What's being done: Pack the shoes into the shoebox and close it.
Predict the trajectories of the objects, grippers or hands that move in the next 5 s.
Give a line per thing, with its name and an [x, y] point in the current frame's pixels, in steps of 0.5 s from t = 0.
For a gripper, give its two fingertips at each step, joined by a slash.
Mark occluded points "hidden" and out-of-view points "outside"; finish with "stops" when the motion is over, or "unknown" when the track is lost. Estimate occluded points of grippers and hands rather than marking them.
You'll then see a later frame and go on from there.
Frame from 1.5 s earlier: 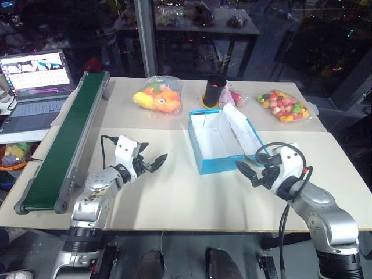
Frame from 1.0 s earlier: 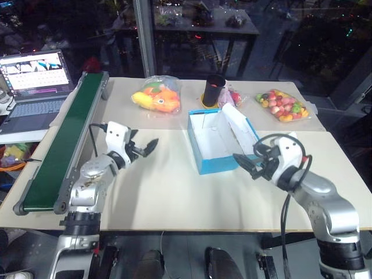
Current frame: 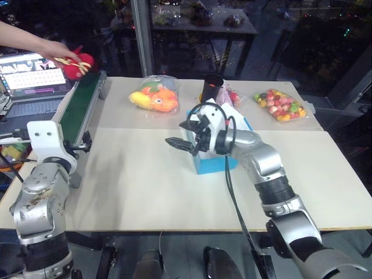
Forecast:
red shoe with yellow laces: [78, 65] [76, 82] [74, 98] [68, 115] [64, 130] [76, 127] [159, 101] [199, 99] [211, 116] [223, 134] [223, 144]
left gripper: [88, 131]/[46, 129] [83, 134]/[43, 131] [79, 136]/[40, 134] [77, 139]/[41, 137] [78, 141]/[47, 137] [87, 138]/[61, 133] [163, 118]/[142, 110] [190, 113]/[172, 105] [179, 117]/[159, 111] [168, 121]/[146, 117] [163, 124]/[141, 122]
right gripper: [165, 139]/[179, 125] [161, 140]/[175, 125] [157, 141]/[172, 125] [159, 143]/[173, 127] [165, 145]/[179, 129] [168, 143]/[183, 128] [192, 99]/[202, 97] [207, 88]/[214, 91] [216, 106]/[220, 102] [224, 124]/[226, 114] [217, 140]/[219, 128]

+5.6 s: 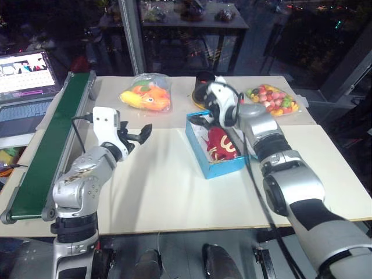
red shoe with yellow laces: hidden [80, 70] [77, 84] [68, 99] [63, 113] [58, 126] [82, 124] [141, 120] [191, 116] [200, 113] [199, 114]
left gripper: [152, 124]/[128, 121] [96, 135]/[58, 131] [69, 142]/[29, 139] [55, 137]/[15, 136] [58, 142]/[24, 140] [61, 146]/[32, 143] [87, 141]/[64, 135] [144, 135]/[130, 126] [191, 129]/[183, 117] [195, 124]/[189, 113] [193, 125]/[188, 114]
right gripper: [189, 119]/[195, 94] [165, 144]/[175, 129] [151, 158]/[162, 140] [153, 158]/[163, 139] [156, 158]/[166, 139] [159, 157]/[170, 139] [163, 148]/[174, 130] [179, 133]/[187, 108] [193, 126]/[197, 96] [194, 141]/[197, 114] [203, 132]/[206, 109]

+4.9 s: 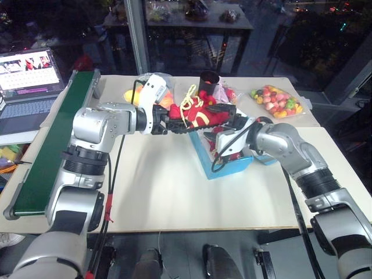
red shoe with yellow laces: [199, 114] [201, 116] [213, 90] [224, 112] [223, 131] [217, 142] [213, 148] stops
left gripper: [192, 125]/[187, 114] [195, 123]/[189, 113] [185, 102]/[166, 91] [179, 142]/[167, 120] [185, 162]/[176, 138] [184, 162]/[174, 139] [185, 162]/[174, 140] [189, 160]/[179, 137] [193, 161]/[185, 137] [192, 161]/[186, 137] [188, 158]/[182, 134]
right gripper: [203, 134]/[206, 108] [204, 127]/[206, 113] [206, 102]/[212, 92] [216, 118]/[224, 110] [216, 134]/[223, 126] [212, 146]/[218, 136] [209, 151]/[214, 140] [204, 144]/[211, 132] [231, 125]/[239, 120] [256, 140]/[264, 135] [259, 150]/[266, 144]

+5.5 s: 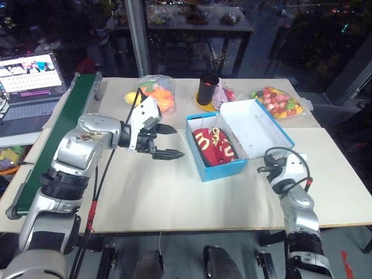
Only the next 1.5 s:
blue shoebox with hinged lid: [233, 141] [224, 135] [213, 145] [213, 148]
left gripper: [185, 155]/[177, 131] [178, 160]/[170, 137] [173, 155]/[164, 133] [173, 156]/[162, 134]
right gripper: [262, 160]/[269, 153] [257, 137]/[263, 131] [205, 137]/[212, 132] [196, 146]/[202, 142]

